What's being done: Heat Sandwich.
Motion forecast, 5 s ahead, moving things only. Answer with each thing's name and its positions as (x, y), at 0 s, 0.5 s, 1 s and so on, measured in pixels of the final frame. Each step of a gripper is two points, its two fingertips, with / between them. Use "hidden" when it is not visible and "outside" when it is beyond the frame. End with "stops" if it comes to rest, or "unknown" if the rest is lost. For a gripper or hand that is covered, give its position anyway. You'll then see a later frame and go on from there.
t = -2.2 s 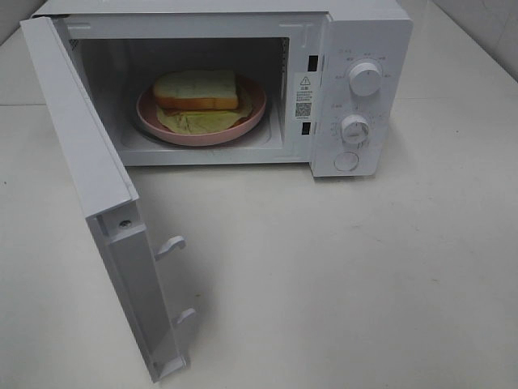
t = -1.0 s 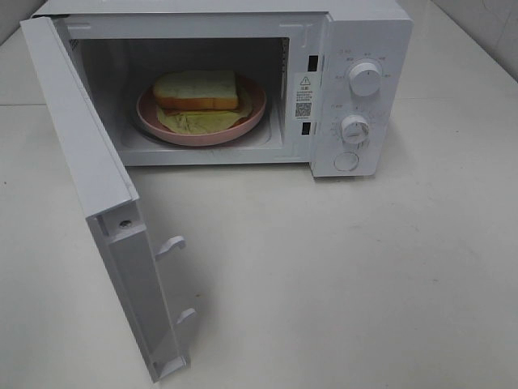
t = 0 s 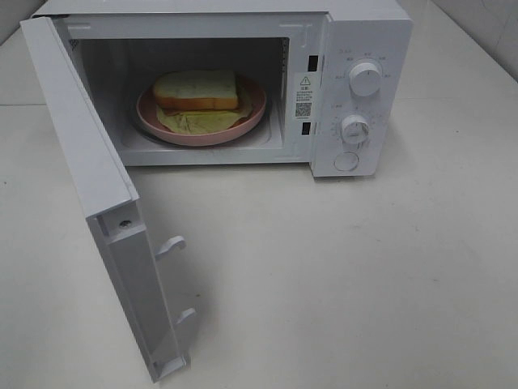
microwave door: (102, 185) (102, 185) (102, 185) (102, 185) (102, 185) (102, 185) (102, 185) (102, 185) (113, 175) (166, 132) (187, 115)
left gripper: outside outside outside outside outside outside outside outside (57, 97)/(51, 87) (115, 96)/(110, 86) (161, 91)/(157, 82)

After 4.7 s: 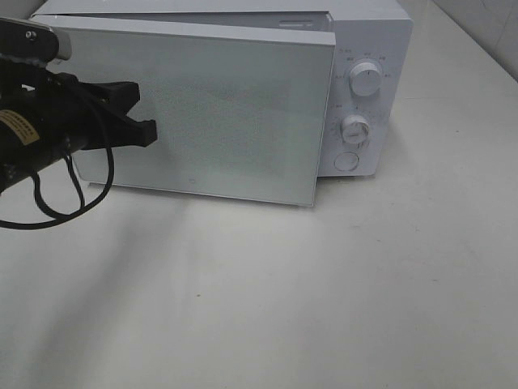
microwave door: (187, 114) (187, 116) (188, 108) (188, 106) (188, 102) stops
left gripper: (138, 96)/(134, 86) (177, 88)/(172, 79) (221, 80)/(216, 71) (261, 84)/(256, 76) (288, 82)/(283, 74) (292, 78)/(287, 71) (287, 78)/(282, 70) (281, 85)/(276, 77) (289, 122)/(281, 113) (273, 177)/(265, 164) (233, 231)/(224, 224)

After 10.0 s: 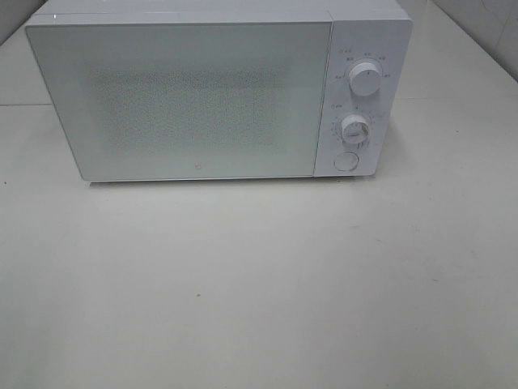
right gripper: outside outside outside (484, 91)/(489, 79) (466, 83)/(477, 72) (435, 89)/(462, 89) (401, 115)/(435, 119) (372, 139)/(408, 143) (352, 139)/(389, 142) (337, 127)/(378, 129) (328, 123)/(372, 125)

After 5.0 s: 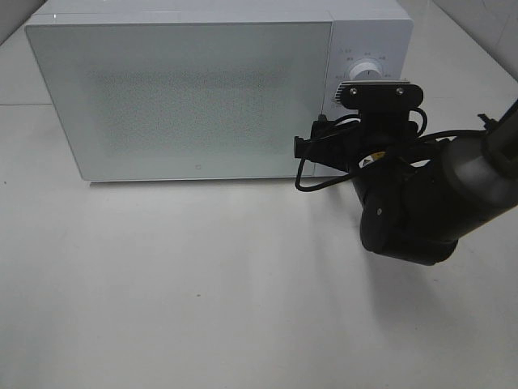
right gripper: (327, 122)/(372, 125) (325, 127)/(369, 129) (333, 127)/(373, 129) (339, 128)/(369, 129) (341, 128)/(368, 129) (341, 127)/(368, 130) (344, 121)/(366, 136) (350, 117)/(359, 141) (357, 115)/(353, 142) (361, 116)/(349, 141) (363, 117)/(347, 140)

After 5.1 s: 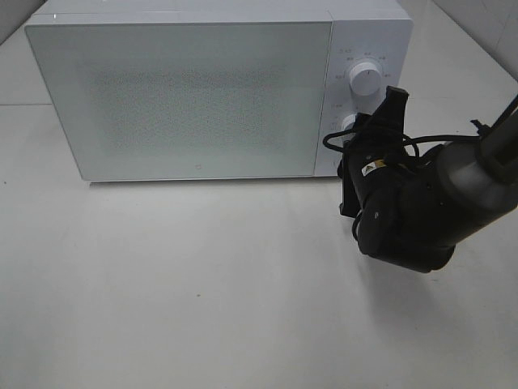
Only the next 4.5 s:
right gripper: (363, 118)/(346, 140) (363, 118)/(346, 140) (364, 114)/(350, 147) (365, 111)/(354, 154) (366, 108)/(358, 161) (329, 136)/(362, 172) (345, 181)/(373, 192) (379, 226)/(392, 212) outside outside

